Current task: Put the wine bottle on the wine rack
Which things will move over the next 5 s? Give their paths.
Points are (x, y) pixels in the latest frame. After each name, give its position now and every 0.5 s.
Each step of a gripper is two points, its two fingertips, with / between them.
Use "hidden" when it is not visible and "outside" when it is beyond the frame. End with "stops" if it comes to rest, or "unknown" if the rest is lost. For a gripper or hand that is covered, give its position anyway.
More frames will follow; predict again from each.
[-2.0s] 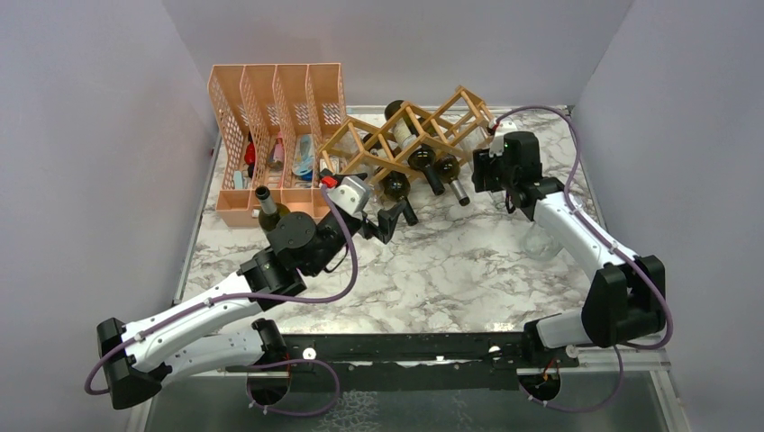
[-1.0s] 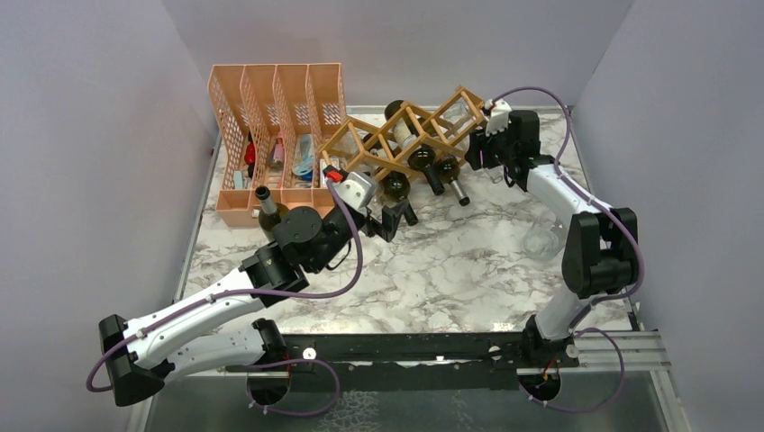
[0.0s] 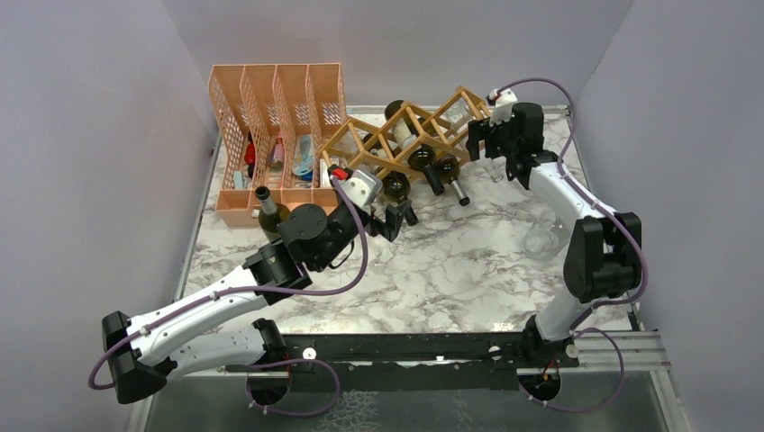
wooden lattice wine rack: (409, 138) (411, 138) (413, 139) (415, 140) (416, 140) (417, 140) (417, 140) (420, 140) stops
slim clear glass bottle: (470, 135) (470, 135) (472, 135) (473, 135) (474, 135) (475, 135) (475, 135) (479, 138) (483, 140) stops
robot's left gripper: (374, 174)/(410, 200) (365, 163)/(404, 182) (350, 144)/(370, 145) (360, 134)/(368, 134) (374, 139)/(381, 140) (374, 140)/(384, 141) (356, 126)/(376, 129) (333, 140)/(356, 144) (314, 149)/(342, 152) (286, 146)/(321, 150) (264, 130)/(302, 134)
robot's right gripper: (467, 144)/(494, 136) (475, 152)/(501, 148) (482, 146)/(506, 144) (485, 146)/(508, 144) (486, 142)/(510, 139) (477, 104)/(501, 101) (472, 117)/(483, 115) (484, 114)/(484, 114) (492, 121)/(500, 120) (483, 119)/(503, 117) (399, 181)/(413, 169)

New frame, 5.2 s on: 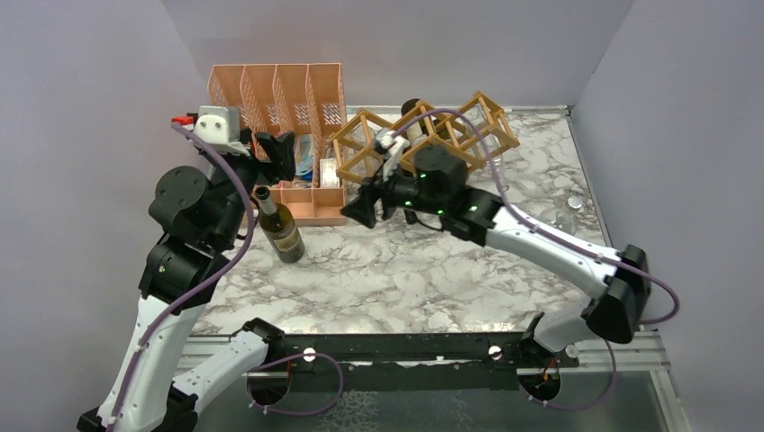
green wine bottle with brown label: (279, 229) (279, 229) (279, 229) (298, 227) (322, 225) (376, 222) (400, 221) (407, 226) (408, 226) (408, 225) (407, 218)
robot's left gripper: (250, 128)/(290, 131) (221, 130)/(267, 130) (220, 134)/(266, 132) (221, 136)/(268, 134) (230, 140)/(279, 143) (291, 161)/(331, 181) (362, 199)/(379, 232) (400, 222)/(405, 260) (406, 210)/(416, 250) (412, 214)/(420, 253) (413, 211)/(419, 247)
robot's right gripper: (341, 211)/(356, 193) (271, 216)/(287, 195) (258, 213)/(268, 197) (266, 211)/(271, 203) (306, 202)/(311, 193) (369, 200)/(377, 190) (410, 189)/(419, 181) (403, 192)/(411, 184) (404, 194)/(411, 185) (403, 205)/(409, 194) (409, 210)/(415, 196)

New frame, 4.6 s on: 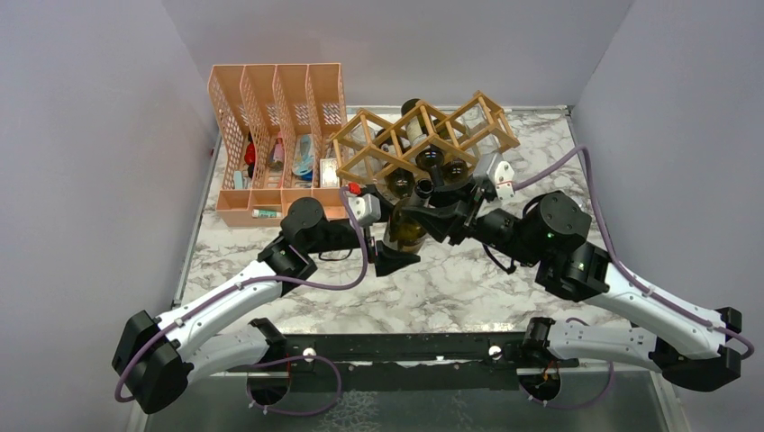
green wine bottle with brown label: (408, 224) (407, 217) (401, 205) (400, 184) (401, 183) (401, 183) (399, 183) (410, 176) (429, 162) (435, 157) (423, 148)
robot's left gripper: (412, 215)/(420, 254) (412, 207)/(419, 243) (391, 173)/(402, 206) (400, 153)/(400, 182) (408, 156)/(398, 180) (414, 160)/(400, 180) (415, 163)/(400, 181) (418, 158)/(402, 179) (413, 146)/(403, 172) (361, 127)/(393, 162) (310, 156)/(352, 166)
robot's right gripper: (403, 206)/(409, 195) (409, 214)/(418, 194) (458, 225)/(470, 193) (452, 224)/(470, 202) (443, 229)/(464, 214) (420, 236)/(439, 224) (412, 237)/(425, 230) (420, 234)/(429, 230) (436, 219)/(446, 215) (445, 212)/(456, 209) (429, 206)/(440, 203)

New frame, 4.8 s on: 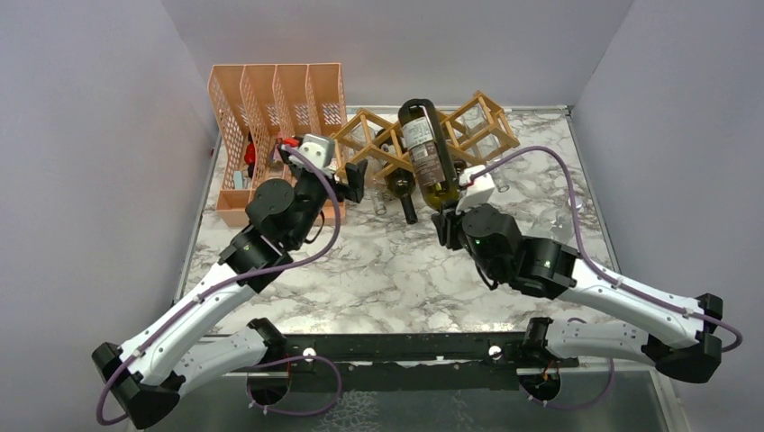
green wine bottle with brown label: (430, 158) (411, 134) (397, 120) (399, 140) stops
wide clear glass bottle: (549, 234) (549, 234) (549, 234) (549, 234) (549, 234) (549, 234) (549, 234) (549, 234) (548, 234) (531, 237) (485, 243)
robot's left gripper: (323, 145)/(365, 159) (311, 168)/(352, 178) (314, 177)/(354, 188) (312, 178)/(352, 189) (312, 179)/(352, 190) (314, 180)/(354, 192) (324, 184)/(362, 198) (329, 183)/(366, 199) stops
robot's right gripper: (435, 213)/(446, 210) (424, 179)/(434, 177) (405, 165)/(415, 163) (407, 178)/(416, 177) (398, 171)/(419, 170) (428, 158)/(456, 154) (525, 155)/(560, 163) (564, 177)/(595, 195) (566, 205)/(578, 213) (550, 207)/(562, 212) (502, 220)/(513, 221)

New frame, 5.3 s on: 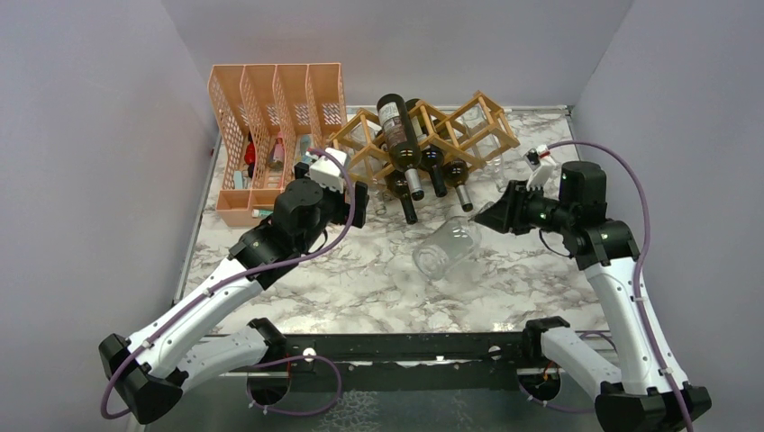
wide clear glass bottle: (451, 245) (405, 276) (374, 268) (364, 264) (376, 270) (374, 267) (372, 264) (372, 264) (371, 265) stops
robot's left gripper: (330, 182)/(367, 195) (328, 182)/(366, 194) (318, 181)/(358, 190) (316, 183)/(356, 191) (329, 200)/(365, 207) (329, 246)/(363, 246) stops
robot's right gripper: (478, 217)/(486, 216) (418, 237)/(424, 233) (371, 239)/(379, 234) (380, 240)/(387, 235) (411, 266)/(417, 262) (409, 282)/(416, 281) (408, 290)/(415, 290) (413, 299)/(416, 299) (414, 287)/(430, 286) (406, 284)/(422, 271) (400, 292)/(409, 280)

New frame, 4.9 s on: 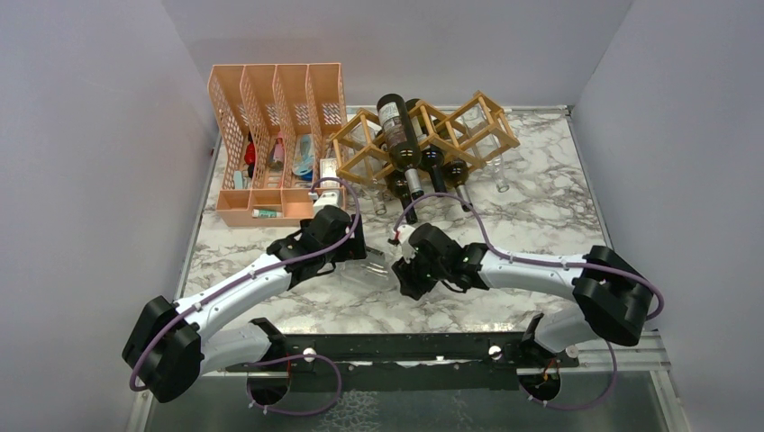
wide clear glass bottle: (369, 268) (368, 269) (366, 270) (368, 271) (370, 272) (378, 266) (386, 259) (387, 235) (408, 156) (460, 96) (460, 103)
robot's left gripper: (330, 247)/(363, 245) (337, 250)/(364, 248) (338, 250)/(361, 248) (339, 251)/(359, 248) (342, 256)/(363, 253) (340, 251)/(367, 249) (324, 219)/(354, 215) (292, 191)/(323, 185) (287, 186)/(320, 180) (297, 191)/(329, 187) (302, 195)/(334, 192)
robot's right gripper: (402, 292)/(412, 280) (394, 292)/(401, 282) (394, 296)/(399, 288) (393, 297)/(399, 289) (400, 300)/(405, 292) (410, 300)/(415, 292) (410, 289)/(415, 280) (409, 265)/(414, 255) (415, 199)/(425, 191) (450, 138)/(463, 135) (463, 145)/(474, 144)

